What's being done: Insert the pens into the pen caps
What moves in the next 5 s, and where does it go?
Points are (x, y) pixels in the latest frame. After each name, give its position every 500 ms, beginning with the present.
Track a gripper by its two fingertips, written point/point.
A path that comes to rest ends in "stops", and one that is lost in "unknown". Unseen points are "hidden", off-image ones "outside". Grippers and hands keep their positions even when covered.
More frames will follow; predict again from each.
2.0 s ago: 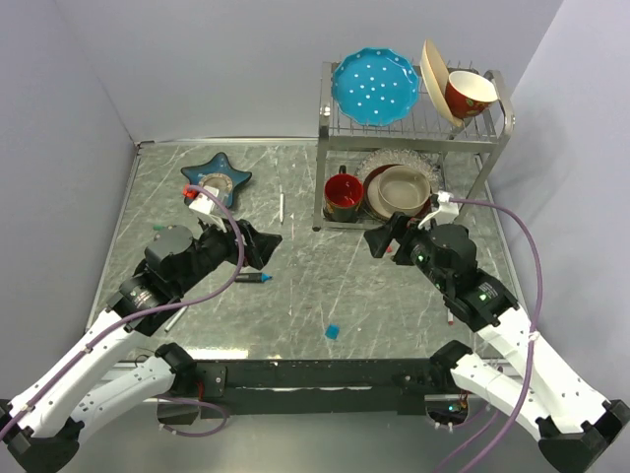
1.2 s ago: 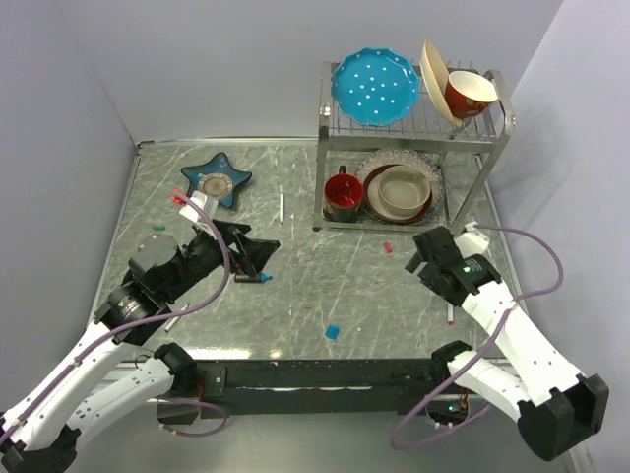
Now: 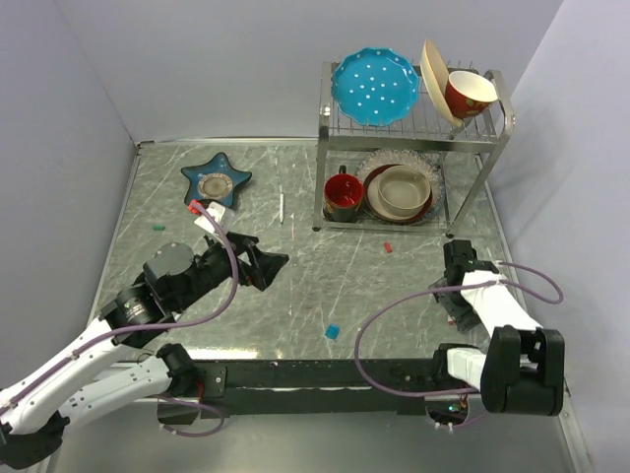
white pen with red end: (450, 306) (450, 306) (450, 306) (450, 306) (443, 304) (431, 300) (419, 296) (401, 290) (398, 290) (395, 290) (379, 292)
robot's right gripper: (442, 301)/(461, 328) (434, 284)/(452, 304) (436, 274)/(457, 293) (442, 278)/(463, 296) (440, 283)/(452, 295) (440, 287)/(447, 294) (428, 281)/(431, 284) (394, 269)/(404, 276) (390, 272)/(401, 279) (393, 277)/(399, 280) (383, 280)/(386, 282)

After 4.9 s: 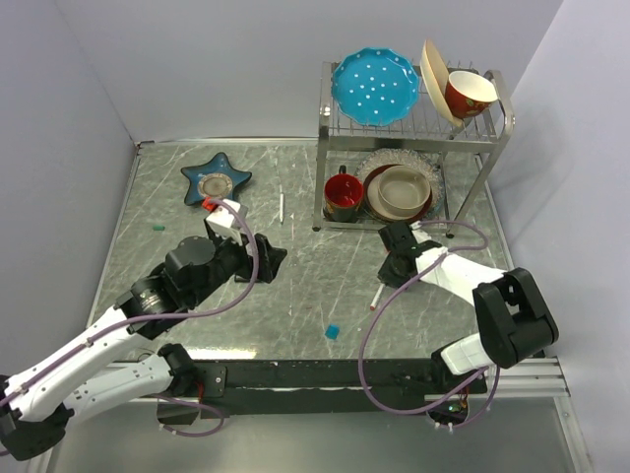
white pen with red end: (379, 293) (378, 291) (365, 282) (351, 275) (346, 277) (344, 276) (308, 250) (267, 242) stops
robot's left gripper: (252, 237)/(285, 250) (273, 248)/(302, 256) (301, 272)/(323, 276) (328, 286)/(343, 291) (342, 285)/(353, 289) (346, 289)/(347, 289) (308, 264)/(309, 265) (269, 258)/(270, 258) stops
robot's right gripper: (383, 280)/(387, 282) (381, 279)/(384, 280) (368, 275)/(371, 276) (355, 256)/(357, 257) (348, 257)/(350, 258) (349, 256)/(354, 259) (376, 238)/(389, 243) (394, 237)/(405, 242) (385, 238)/(395, 242) (382, 235)/(393, 239) (379, 237)/(390, 240)

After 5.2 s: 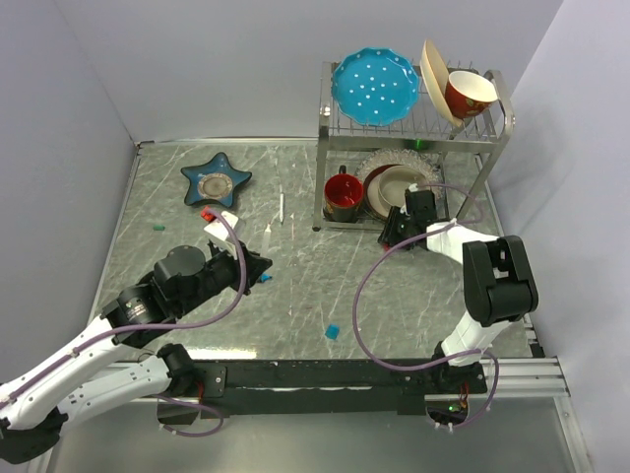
white pen with red end: (266, 243) (267, 243) (266, 244) (265, 246) (267, 246) (267, 246) (271, 253) (278, 269) (284, 278) (289, 292) (296, 297)
red pen cap: (386, 247) hidden (383, 252) (384, 252) (384, 252) (385, 254) (379, 262) (362, 281) (351, 294) (341, 288) (330, 276)
robot's left gripper: (268, 259)/(270, 260) (269, 260)/(270, 261) (269, 261)/(270, 262) (269, 262)/(270, 263) (270, 263)/(271, 264) (269, 263)/(271, 264) (273, 264)/(274, 264) (281, 289)/(282, 289) (288, 294)/(289, 294) (292, 308)/(293, 308) (301, 311)/(302, 311)
robot's right gripper: (378, 239)/(388, 242) (366, 258)/(375, 260) (378, 247)/(387, 254) (385, 246)/(392, 253) (386, 247)/(392, 254) (387, 249)/(393, 255) (389, 254)/(391, 256) (359, 279)/(362, 280) (349, 289)/(352, 290) (340, 284)/(344, 285) (326, 269)/(330, 269)

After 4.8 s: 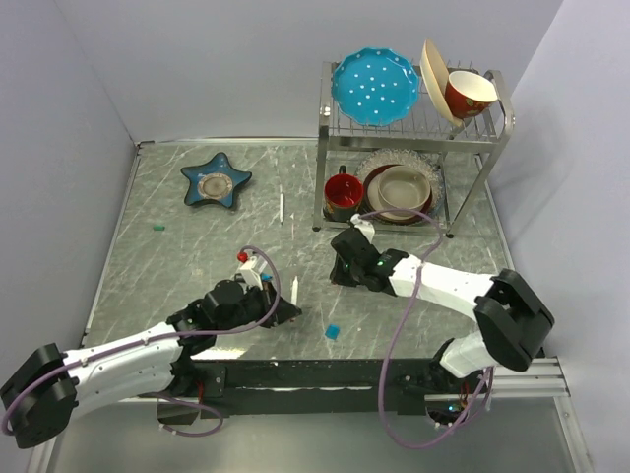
white pen with red end: (294, 297) (300, 297) (303, 296) (304, 295) (303, 296) (304, 291) (303, 283) (302, 278) (300, 273) (304, 277) (311, 287)
red pen cap: (334, 281) (320, 265) (314, 264) (310, 268) (307, 274) (307, 269) (306, 262) (305, 257) (304, 253) (308, 259) (318, 270)
robot's left gripper: (299, 310)/(299, 310) (304, 311)/(305, 311) (307, 310)/(308, 310) (307, 310)/(308, 310) (307, 310)/(308, 311) (308, 305)/(309, 305) (309, 280)/(310, 280) (307, 282)/(308, 283) (306, 287)/(307, 287) (307, 291)/(308, 291) (314, 299)/(314, 300)
robot's right gripper: (332, 276)/(335, 276) (318, 259)/(321, 259) (313, 258)/(316, 259) (309, 261)/(312, 262) (305, 267)/(307, 268) (306, 266)/(309, 266) (301, 263)/(310, 262) (306, 247)/(322, 243) (300, 237)/(314, 233) (306, 248)/(306, 248) (314, 260)/(315, 260)

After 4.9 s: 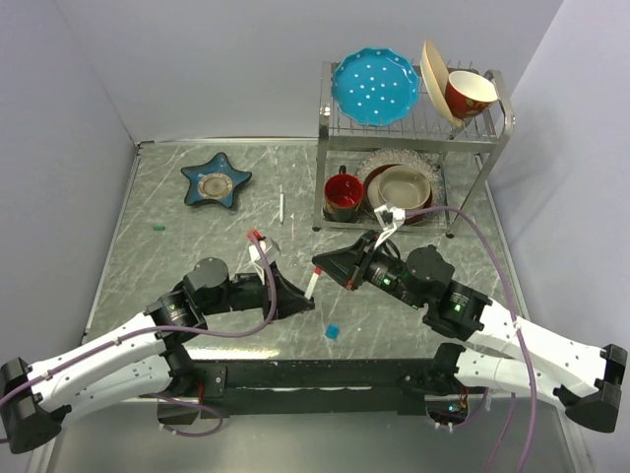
white pen with red end: (311, 287) (314, 289) (314, 286) (312, 283) (304, 267) (291, 238) (294, 278) (295, 292) (327, 293) (363, 287) (381, 282)
red pen cap: (318, 270) (320, 272) (320, 269) (319, 266) (310, 248) (293, 214) (295, 257) (293, 273) (322, 273) (355, 267) hidden
robot's left gripper: (313, 299)/(313, 300) (316, 301)/(316, 302) (315, 297)/(315, 298) (313, 293)/(314, 293) (311, 291)/(311, 291) (296, 251)/(297, 251) (296, 290)/(297, 290) (293, 307)/(296, 306) (284, 294)/(303, 288) (234, 252)/(256, 238) (225, 253)/(248, 240)
robot's right gripper: (314, 260)/(315, 259) (315, 264)/(316, 263) (315, 262)/(317, 261) (313, 258)/(315, 257) (318, 255)/(321, 255) (327, 279)/(343, 274) (333, 284)/(354, 280) (338, 287)/(359, 284) (344, 290)/(364, 286) (349, 279)/(372, 277) (368, 265)/(393, 267)

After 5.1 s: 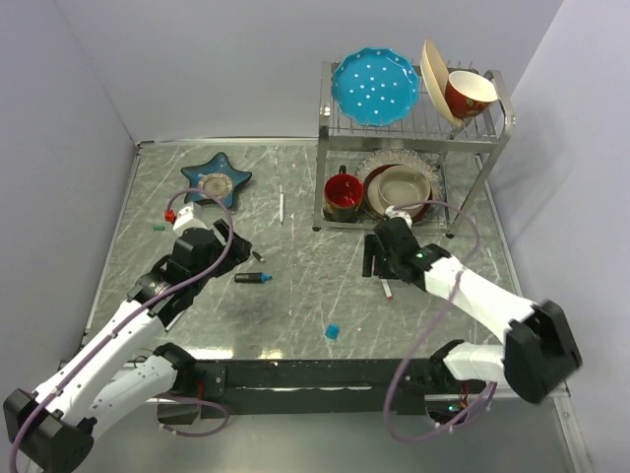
black highlighter with blue tip: (253, 278) (253, 278) (253, 278) (253, 278) (253, 278) (253, 278) hidden hidden (290, 276) (308, 270) (311, 267)
robot's left gripper: (225, 255)/(248, 243) (226, 256)/(249, 244) (221, 256)/(245, 241) (215, 263)/(237, 245) (221, 236)/(243, 249) (242, 267)/(249, 287) (245, 271)/(250, 288) (256, 275)/(258, 281) (278, 282)/(282, 287) (306, 275)/(311, 279) (309, 269)/(314, 273)
robot's right gripper: (366, 268)/(391, 270) (366, 277)/(387, 277) (365, 276)/(381, 276) (363, 259)/(382, 261) (367, 255)/(384, 255) (373, 255)/(390, 255) (377, 255)/(393, 256) (382, 258)/(399, 258) (376, 261)/(391, 263) (326, 259)/(344, 261) (312, 255)/(325, 256)

